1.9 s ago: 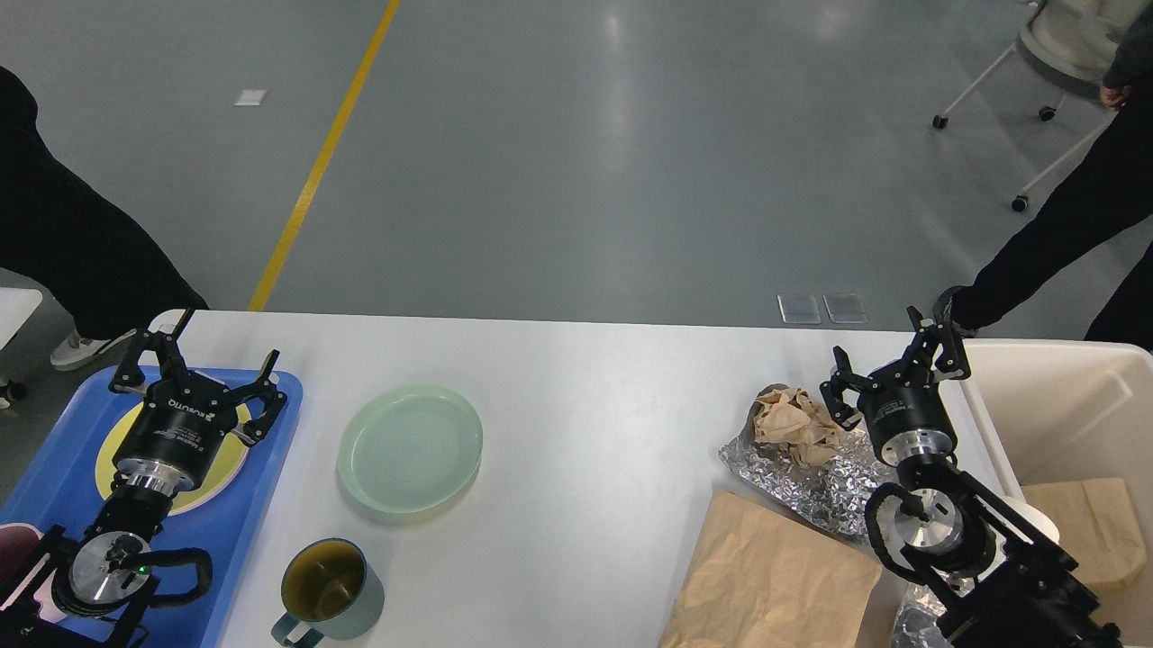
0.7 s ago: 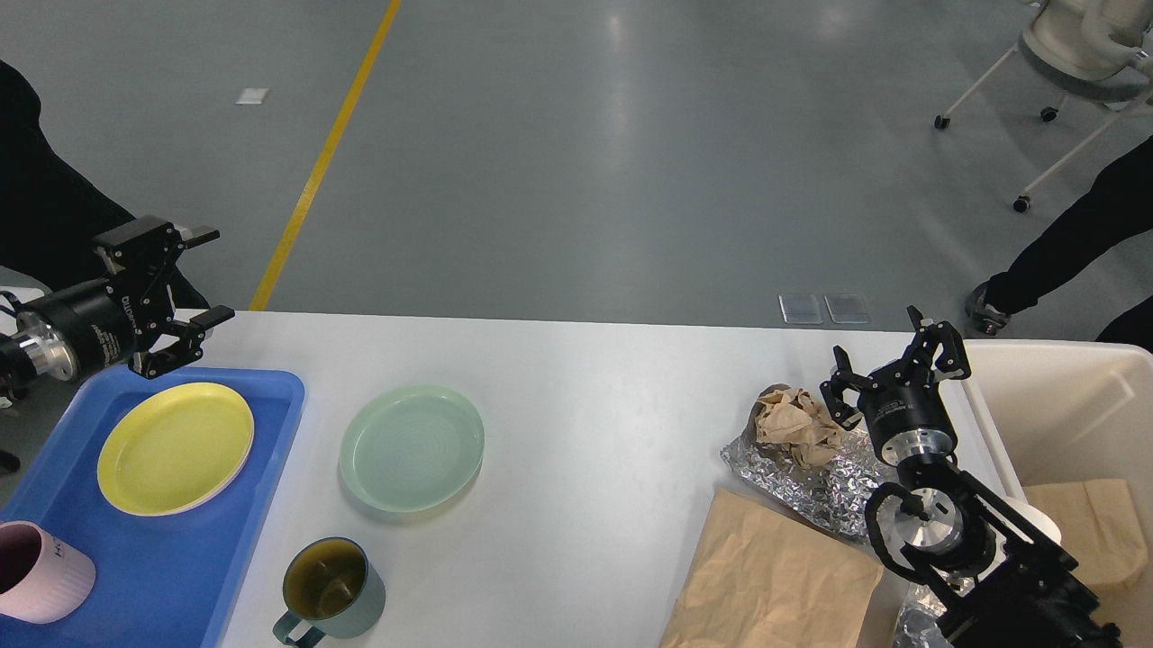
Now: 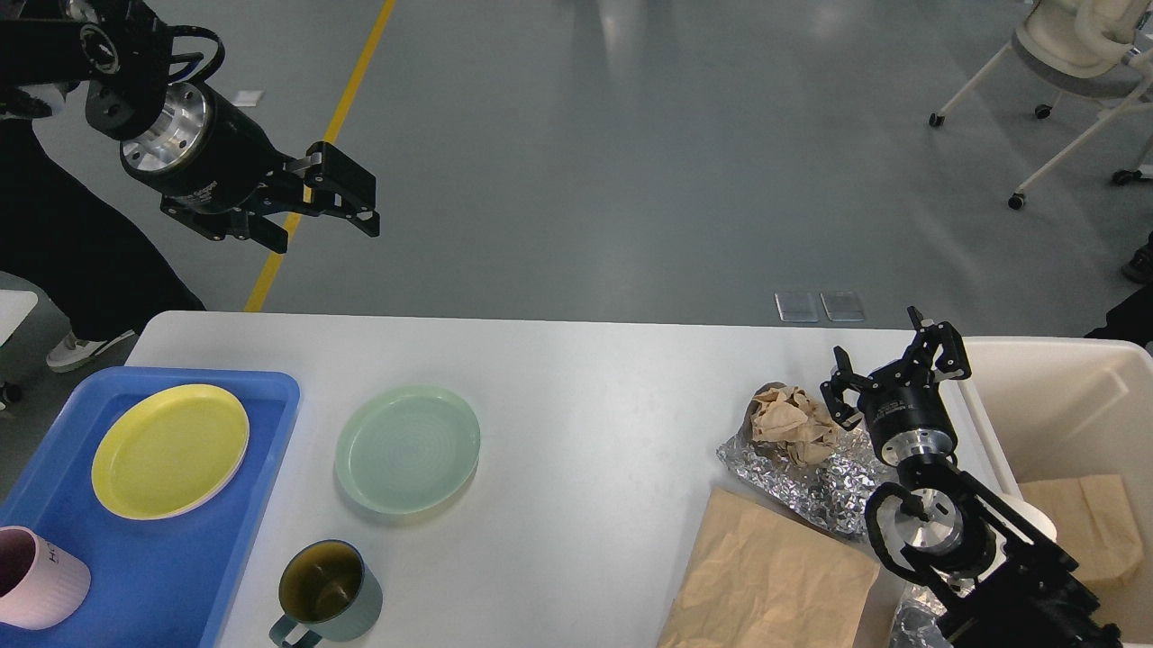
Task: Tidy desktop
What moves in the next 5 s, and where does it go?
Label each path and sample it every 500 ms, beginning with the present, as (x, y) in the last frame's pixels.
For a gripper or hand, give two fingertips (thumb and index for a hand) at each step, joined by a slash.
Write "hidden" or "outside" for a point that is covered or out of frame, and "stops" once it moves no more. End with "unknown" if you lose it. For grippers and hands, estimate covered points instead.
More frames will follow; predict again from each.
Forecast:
dark teal mug: (330, 592) (330, 592) (330, 592) (330, 592) (330, 592) (330, 592) (329, 593) (325, 596) (308, 565) (290, 420) (244, 366)
bystander's hand: outside outside outside outside outside outside outside (353, 92)/(344, 103) (343, 106)/(334, 117) (335, 117)/(326, 129) (339, 97)/(328, 110)
robot's left gripper: (368, 219)/(284, 234) (359, 290)/(239, 294) (310, 331)/(193, 348) (299, 431)/(194, 436) (304, 565)/(220, 564) (330, 584)/(252, 584) (313, 578)/(273, 579) (303, 584)/(303, 584) (278, 582)/(278, 582) (246, 424)/(246, 424) (213, 368)/(213, 368)

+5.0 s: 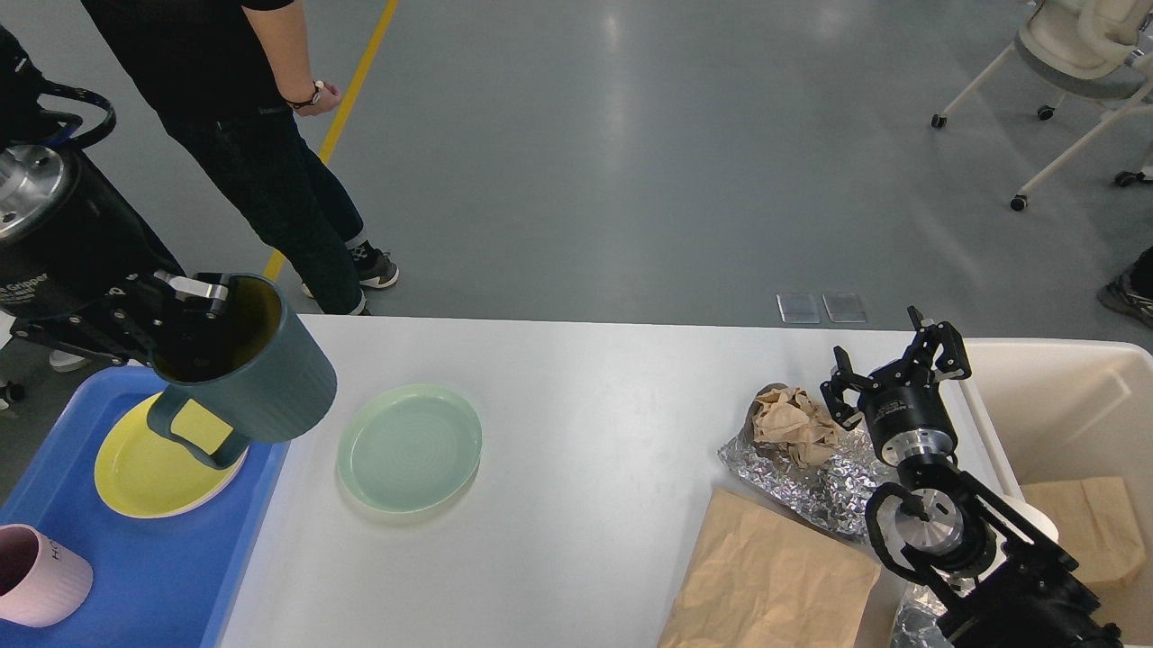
dark teal mug: (245, 365) (123, 451) (102, 541) (153, 548) (171, 548) stops
bystander's hand: (339, 97)/(328, 110) (346, 74)/(336, 89) (317, 56)/(325, 60) (316, 28)/(328, 38) (276, 27)/(288, 41) (276, 61)/(288, 74) (257, 74)/(273, 91) (312, 49)/(329, 71) (322, 38)/(333, 61) stops
robot's left gripper: (214, 368)/(214, 368) (58, 454)/(58, 454) (64, 562)/(64, 562) (128, 553)/(60, 576) (158, 546)/(76, 585) (123, 518)/(29, 555) (220, 296)/(109, 314) (323, 264)/(206, 285) (333, 314)/(244, 348) (310, 438)/(246, 492) (364, 450)/(314, 502)

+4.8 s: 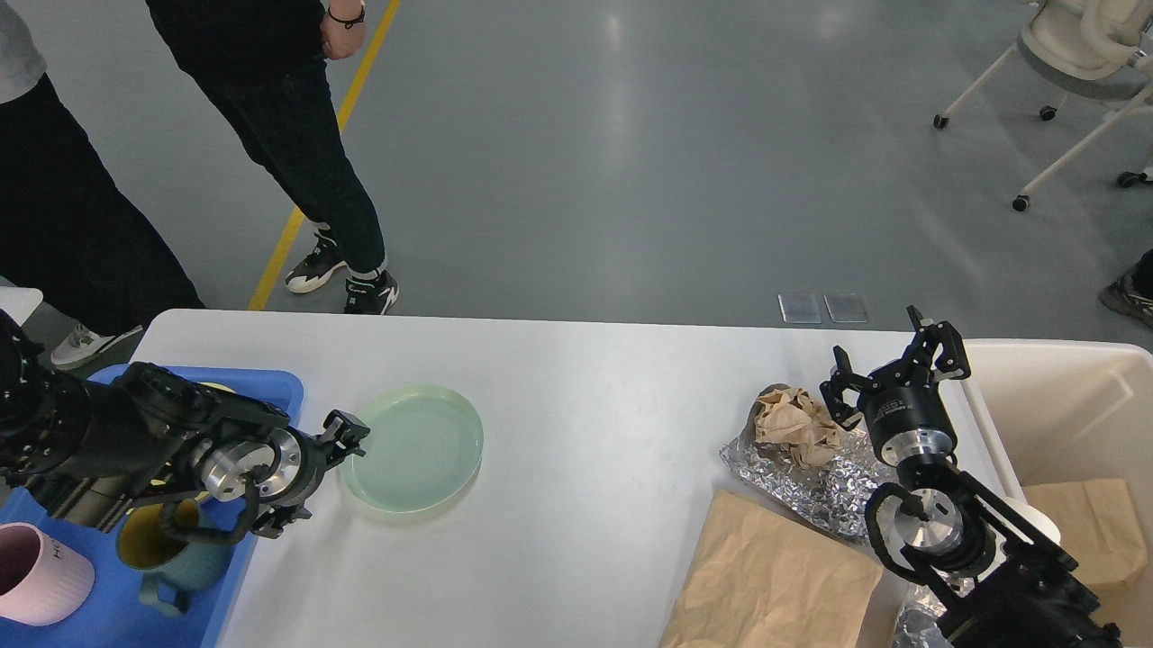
pale green plate: (411, 450) (412, 449) (412, 448) (417, 453) (428, 460) (416, 421) (398, 347) (393, 296) (232, 313) (147, 389) (155, 423)
bystander's hand: (324, 43)/(331, 58) (327, 39)/(334, 52) (329, 34)/(336, 47) (323, 34)/(333, 47) (344, 42)/(342, 54) (337, 52)/(320, 64) (222, 45)/(215, 60) (62, 27)/(71, 46) (40, 13)/(31, 22) outside outside
robot's left gripper: (337, 449)/(287, 505) (361, 471)/(321, 513) (367, 487)/(351, 505) (367, 505)/(367, 505) (368, 507)/(368, 507) (360, 498)/(360, 498) (312, 357)/(312, 357) (304, 335)/(304, 335) (103, 336)/(103, 336) (59, 438)/(59, 438) (74, 466)/(74, 466)

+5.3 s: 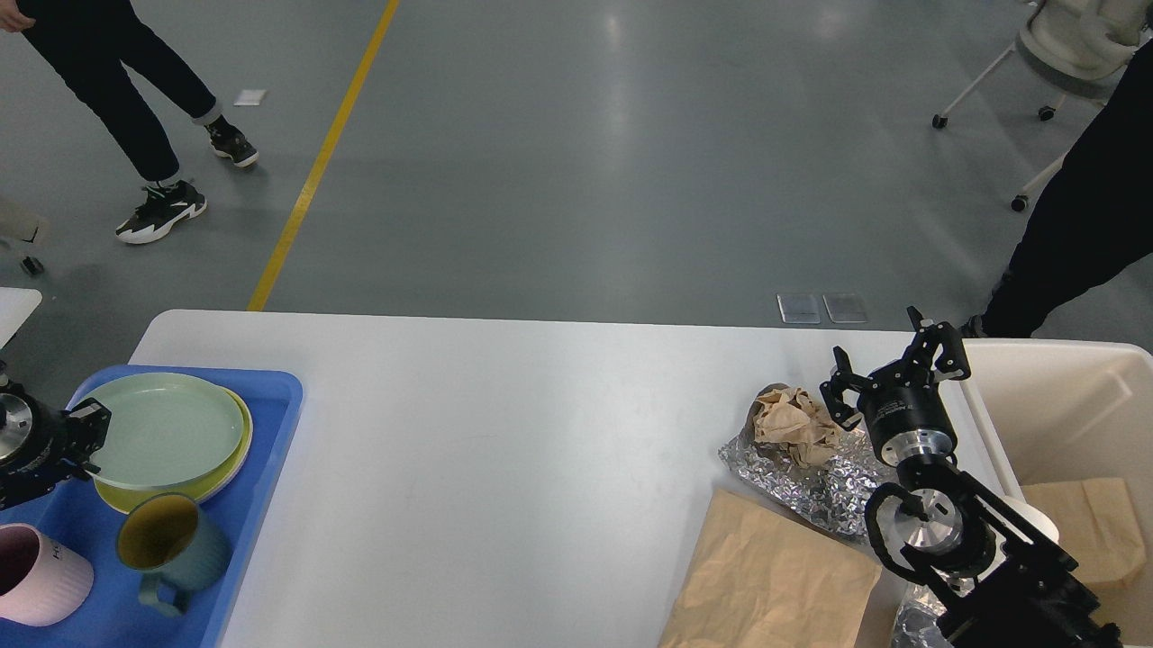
bystander's hand: (32, 20)/(20, 31) (60, 20)/(47, 37) (56, 7)/(45, 25) outside outside outside outside outside outside outside outside
robot's left gripper: (90, 456)/(62, 480) (106, 396)/(45, 456) (166, 189)/(191, 263) (211, 215)/(283, 265) (153, 283)/(236, 321) (165, 288)/(249, 319) (188, 288)/(271, 317) (252, 318)/(329, 342) (244, 311)/(321, 332) (247, 316)/(326, 335) (222, 313)/(301, 334)

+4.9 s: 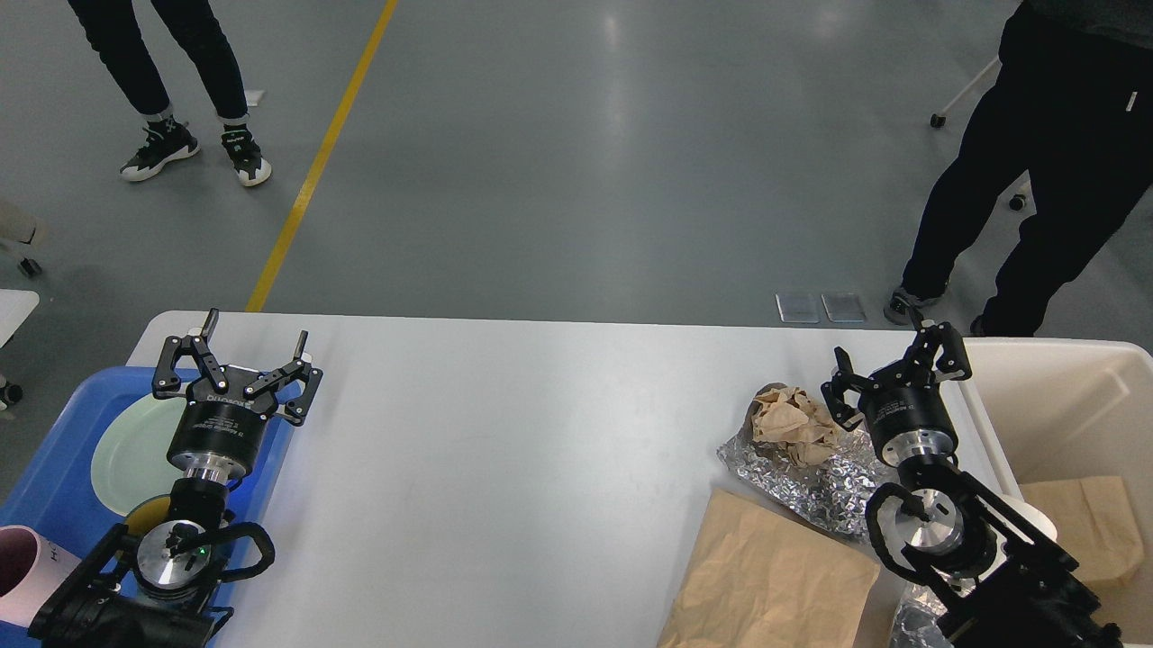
robot's right gripper: (914, 306)/(847, 342) (913, 306)/(846, 341) (913, 306)/(846, 342) (943, 263)/(871, 298) (992, 271)/(918, 307) (947, 292)/(881, 332) (945, 274)/(878, 315) (858, 200)/(840, 264) (730, 226)/(789, 260) (805, 310)/(909, 306) (794, 370)/(904, 371)

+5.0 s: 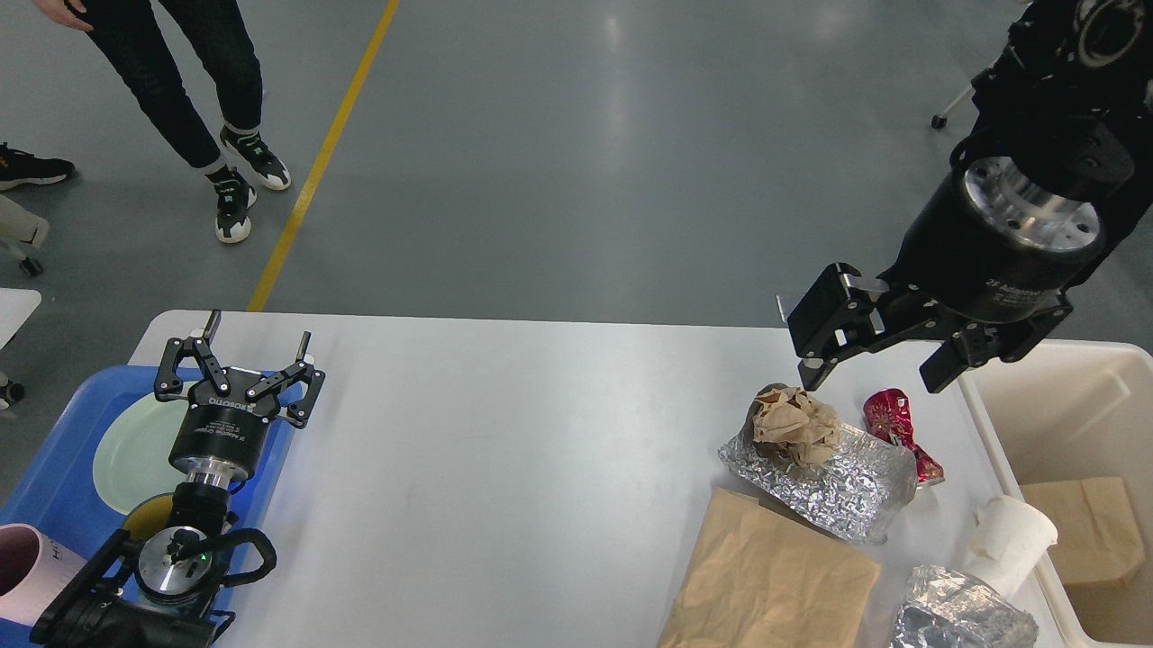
brown paper bag: (767, 583) (767, 583) (767, 583) (767, 589) (767, 604) (759, 613) (739, 606) (704, 562) (782, 527) (824, 490) (946, 357)
bystander's hand: (83, 9)/(90, 29) (75, 6)/(77, 24) outside outside outside outside outside outside outside (207, 7)/(211, 25) (207, 3)/(211, 17)
robot's right gripper: (794, 370)/(904, 371) (771, 440)/(863, 465) (785, 476)/(856, 533) (796, 521)/(833, 599) (736, 574)/(763, 633) (750, 598)/(750, 598) (747, 587)/(747, 587) (757, 513)/(757, 513) (793, 436)/(793, 436) (849, 386)/(849, 386) (999, 243)/(999, 243)

